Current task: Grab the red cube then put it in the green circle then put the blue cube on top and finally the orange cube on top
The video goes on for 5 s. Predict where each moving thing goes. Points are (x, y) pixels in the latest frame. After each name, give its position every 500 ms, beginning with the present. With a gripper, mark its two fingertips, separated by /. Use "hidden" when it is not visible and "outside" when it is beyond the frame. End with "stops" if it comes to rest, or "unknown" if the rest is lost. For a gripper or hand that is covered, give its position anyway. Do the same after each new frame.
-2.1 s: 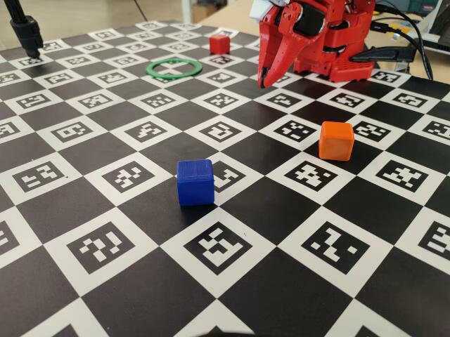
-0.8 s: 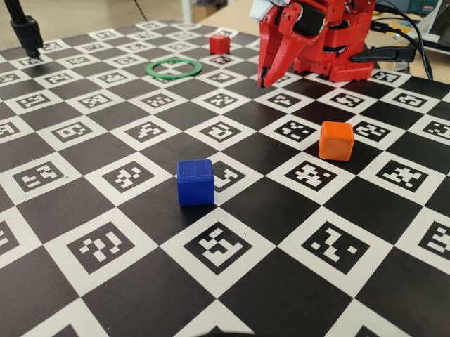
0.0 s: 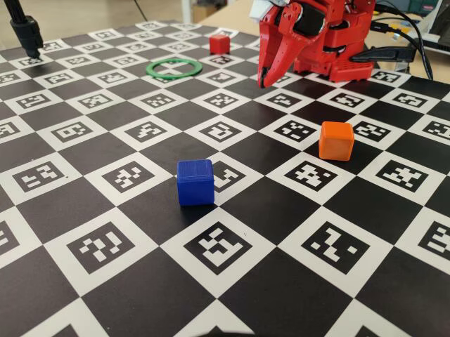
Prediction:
red robot gripper: (266, 87)/(262, 88) (266, 87)/(262, 88) (266, 87)/(262, 88) (269, 88)/(264, 89) (266, 56)/(262, 56) outside outside outside outside outside (184, 15)/(217, 12)

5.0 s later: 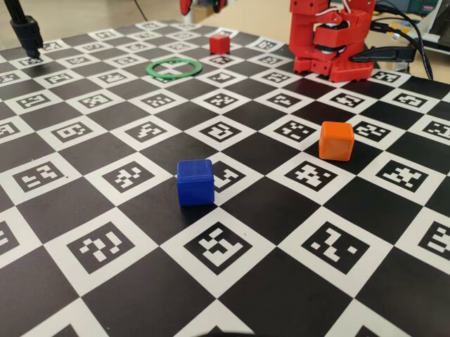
red cube: (219, 44) (219, 44) (219, 44) (219, 44) (219, 44) (219, 44) (220, 44) (222, 44) (224, 44) (216, 20) (196, 1)
red robot gripper: (184, 15)/(217, 12) (196, 25)/(229, 22) (205, 39)/(235, 34) (202, 45)/(233, 40) (202, 46)/(232, 41) (201, 49)/(231, 44) (208, 51)/(231, 45) (212, 52)/(231, 45) (216, 52)/(231, 44) (209, 27)/(224, 20) (188, 7)/(205, 1)

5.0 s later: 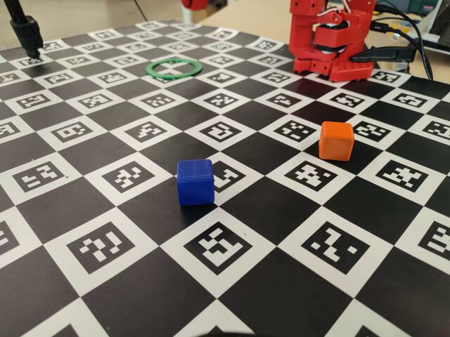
red cube: (196, 1) (176, 2) (165, 15) (166, 33) (170, 40) (172, 48) (173, 54) (173, 57) stops
red robot gripper: (188, 7)/(205, 1) (166, 8)/(185, 2) (154, 21)/(175, 15) (155, 40)/(177, 33) (159, 48)/(180, 41) (161, 56)/(182, 49) (159, 62)/(184, 55) (152, 65)/(184, 57) (144, 67)/(185, 60) (141, 48)/(182, 43) (136, 25)/(180, 21)

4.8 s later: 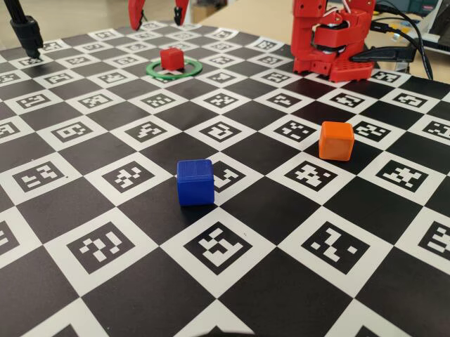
red robot gripper: (136, 29)/(179, 25) (136, 19)/(182, 14) (157, 52)/(209, 41) (178, 84)/(236, 69) (199, 117)/(262, 96) (171, 158)/(241, 132) (152, 196)/(226, 166) (146, 206)/(223, 178) (136, 197)/(221, 177) (130, 190)/(221, 178) (128, 186)/(224, 182)

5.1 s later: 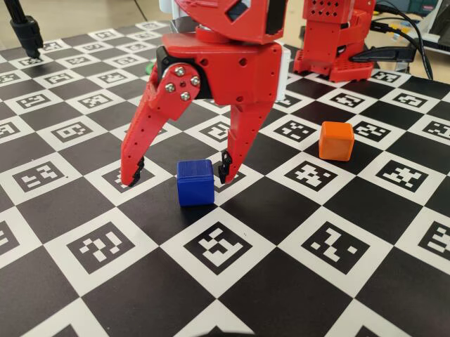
blue cube: (195, 183) (195, 183) (198, 182) (200, 182) (202, 182) hidden hidden hidden hidden hidden (180, 6)
red robot gripper: (128, 186)/(224, 183) (126, 182)/(224, 186) (143, 185)/(224, 187) (160, 187)/(224, 187) (177, 190)/(224, 188) outside outside outside outside outside (170, 8)/(190, 5)

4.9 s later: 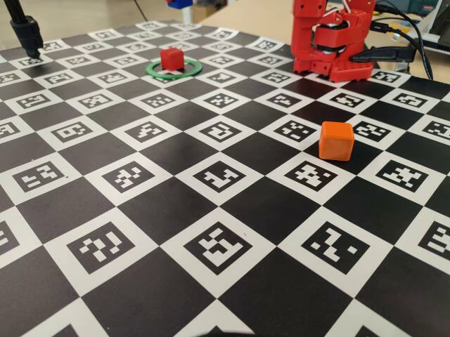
blue cube: (180, 1) (181, 27) (170, 28) (172, 33) (170, 36) (172, 39) stops
red robot gripper: (169, 2)/(190, 0) (171, 33)/(191, 26) (160, 34)/(181, 27) (161, 38)/(182, 31) (159, 41)/(181, 34) (160, 44)/(182, 38) (161, 46)/(183, 39) (161, 46)/(183, 39) (150, 46)/(184, 41) (143, 46)/(185, 41) (144, 46)/(186, 41)

